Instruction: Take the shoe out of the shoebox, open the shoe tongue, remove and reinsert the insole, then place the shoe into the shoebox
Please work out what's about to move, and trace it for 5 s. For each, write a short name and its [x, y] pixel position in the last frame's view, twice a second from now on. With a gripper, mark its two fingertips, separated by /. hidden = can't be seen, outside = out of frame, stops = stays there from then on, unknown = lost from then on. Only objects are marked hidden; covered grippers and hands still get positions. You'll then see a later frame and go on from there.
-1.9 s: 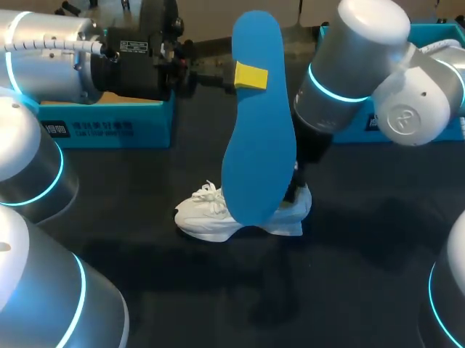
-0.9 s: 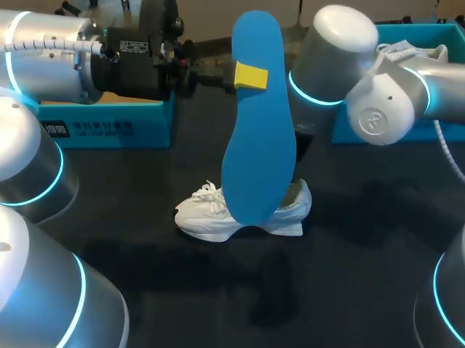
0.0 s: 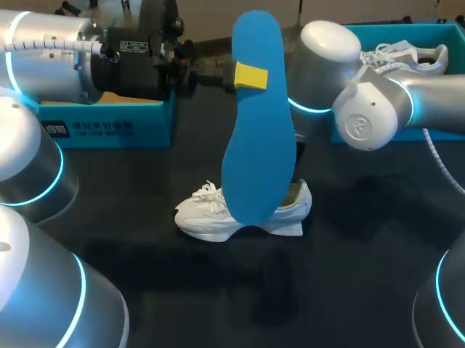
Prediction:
white sneaker: [243, 212] [242, 210] [240, 206] [238, 199] [237, 194] [239, 191] [245, 188] [254, 182] [253, 190] [253, 200] [252, 205]
robot's right gripper: [263, 198]/[263, 191] [262, 198]/[263, 191] [260, 196]/[260, 195] [257, 196]/[258, 195] [258, 189]/[259, 188] [260, 191]/[261, 191] [270, 192]/[271, 191] [269, 188]/[271, 188] [264, 198]/[265, 199] [266, 208]/[267, 208] [260, 209]/[269, 210]

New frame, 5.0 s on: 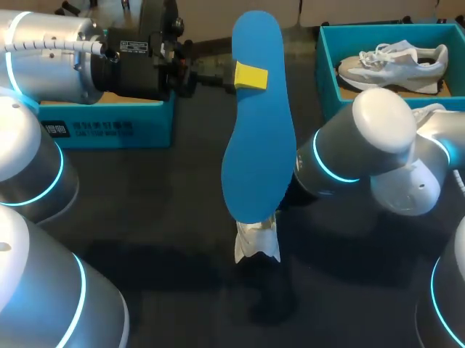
blue and black insole: [259, 123] [259, 123] [259, 123] [259, 123] [259, 123] [259, 123] [258, 119] [258, 114] [246, 104] [233, 101] [230, 102]
robot's left gripper: [267, 81]/[267, 80] [267, 81]/[267, 80] [267, 81]/[267, 80] [267, 81]/[267, 80] [267, 81]/[267, 80] [267, 81]/[267, 80] [267, 81]/[267, 80] [267, 81]/[267, 80] [251, 80]/[251, 80] [234, 94]/[234, 96] [231, 98]/[231, 101]
robot's right gripper: [262, 209]/[269, 210] [250, 190]/[281, 192] [251, 177]/[281, 182] [268, 161]/[292, 169] [284, 148]/[297, 159] [288, 135]/[293, 157] [286, 121]/[291, 145] stops

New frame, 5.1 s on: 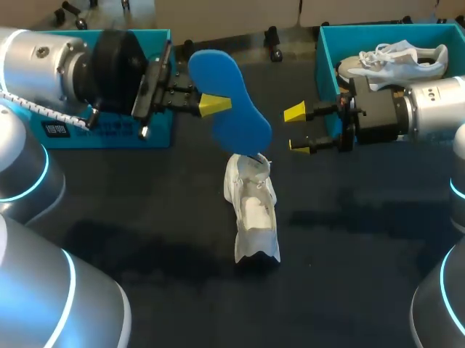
blue and black insole: [230, 102] [225, 116] [225, 138] [223, 133] [223, 138] [229, 149] [243, 149] [250, 147] [255, 145] [259, 144] [260, 146]
robot's left gripper: [232, 99]/[231, 102] [225, 117]/[225, 121] [222, 142]/[222, 144] [219, 141]/[220, 143] [208, 156]/[209, 157] [225, 166]/[225, 167] [245, 162]/[245, 163] [255, 160]/[255, 161] [258, 156]/[258, 160] [247, 143]/[240, 161] [243, 134]/[226, 152]
robot's right gripper: [285, 119]/[290, 144] [285, 119]/[290, 144] [285, 119]/[290, 144] [285, 119]/[290, 144] [286, 117]/[291, 142] [275, 111]/[281, 138] [262, 113]/[267, 137] [258, 120]/[260, 131] [258, 125]/[259, 126] [264, 129]/[264, 131] [265, 134]/[266, 135]

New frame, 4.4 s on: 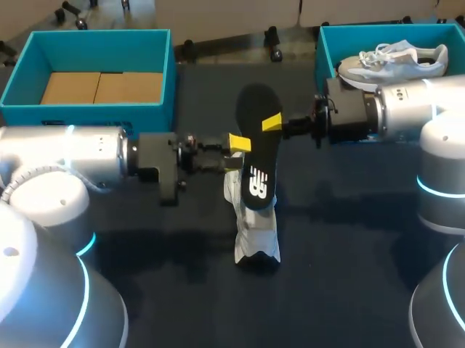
blue and black insole: [259, 144] [259, 146] [260, 148] [261, 150] [257, 154] [256, 155] [254, 158] [254, 157] [255, 157] [255, 157] [260, 156]
robot's left gripper: [250, 147]/[246, 163] [243, 135]/[226, 153] [244, 135]/[224, 153] [250, 129]/[219, 145] [260, 120]/[223, 135] [259, 116]/[218, 133] [272, 111]/[228, 124] [276, 116]/[230, 123] [276, 117]/[228, 121] [277, 111]/[230, 120] [265, 101]/[221, 120]
robot's right gripper: [262, 128]/[263, 129] [265, 133]/[266, 134] [265, 132]/[266, 133] [263, 134]/[263, 135] [260, 138]/[260, 139] [258, 139]/[258, 140] [256, 142]/[256, 143] [256, 141]/[256, 142] [257, 141]/[258, 142] [257, 140]/[257, 141] [262, 139]/[263, 140]

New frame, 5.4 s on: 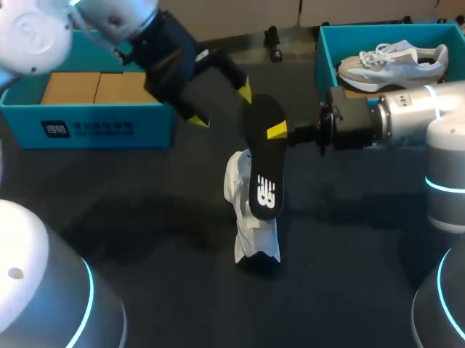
blue and black insole: [265, 154] [265, 152] [264, 153] [258, 151] [251, 149] [245, 154] [242, 157] [243, 158] [244, 158] [244, 159] [240, 163]
robot's left gripper: [248, 100]/[210, 122] [226, 102]/[202, 130] [217, 105]/[203, 137] [220, 107]/[211, 143] [227, 113]/[224, 146] [240, 125]/[239, 142] [243, 131]/[242, 141] [240, 133]/[240, 142] [243, 137]/[243, 143] [244, 140]/[244, 143] [240, 141]/[240, 144]
robot's right gripper: [268, 137]/[268, 138] [268, 134]/[268, 135] [267, 136]/[267, 137] [262, 130]/[262, 132] [254, 132]/[255, 133] [248, 138]/[248, 139] [245, 138]/[245, 140] [247, 138]/[247, 139] [247, 138]/[247, 140] [249, 138]/[250, 143] [265, 139]/[273, 160]

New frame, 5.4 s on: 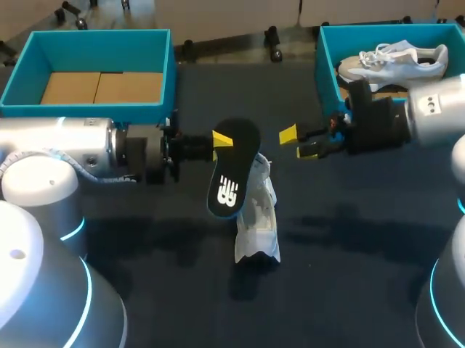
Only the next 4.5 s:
blue and black insole: [233, 166] [232, 168] [229, 169] [219, 163] [214, 157] [213, 156] [215, 164] [221, 172] [226, 176] [232, 179]
robot's left gripper: [232, 144]/[232, 147] [230, 147]/[230, 149] [230, 149]/[230, 152] [223, 148]/[223, 151] [221, 150]/[221, 153] [222, 149]/[222, 153] [223, 164]/[223, 167] [227, 174]/[227, 177] [232, 178]/[232, 181] [235, 179]/[235, 181]
robot's right gripper: [281, 141]/[298, 153] [285, 140]/[307, 150] [285, 147]/[308, 151] [288, 157]/[307, 141] [284, 156]/[301, 139] [287, 163]/[302, 140] [295, 183]/[306, 149] [296, 193]/[304, 157] [301, 202]/[303, 162] [315, 208]/[309, 169]

